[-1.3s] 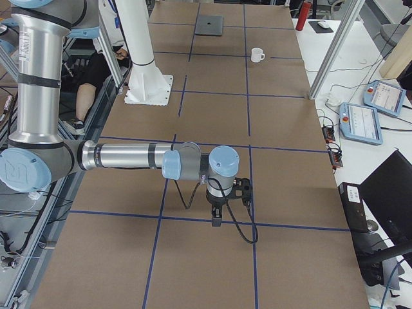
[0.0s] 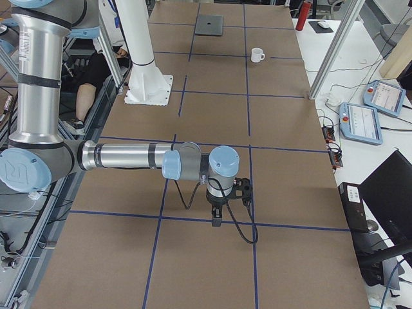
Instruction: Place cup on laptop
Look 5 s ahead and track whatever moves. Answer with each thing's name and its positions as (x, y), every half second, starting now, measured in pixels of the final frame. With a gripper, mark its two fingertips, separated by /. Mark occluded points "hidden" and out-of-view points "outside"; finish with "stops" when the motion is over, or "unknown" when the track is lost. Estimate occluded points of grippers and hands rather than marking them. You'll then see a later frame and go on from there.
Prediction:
white cup: (257, 55) (257, 55) (257, 55) (257, 55) (256, 56) (255, 56) (252, 49) (246, 33) (240, 17) (233, 13) (224, 15)
right gripper: outside (254, 19)/(254, 17) (260, 31)/(260, 30) (264, 47)/(263, 45) (264, 54)/(264, 53) (262, 57)/(262, 56) (259, 53)/(259, 52) (253, 37)/(253, 36) (247, 22)/(247, 21) (239, 17)/(239, 16) (230, 19)/(230, 18)

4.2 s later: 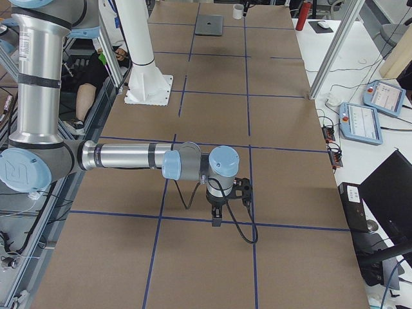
white cup: (238, 12) (230, 13) (221, 15) (212, 17) stops
right gripper: (245, 16)/(245, 15) (236, 18)/(236, 17) (227, 19)/(227, 18) (218, 21)/(218, 20) (217, 23)/(217, 22) (219, 16)/(219, 14) (221, 10)/(221, 8) outside outside outside outside

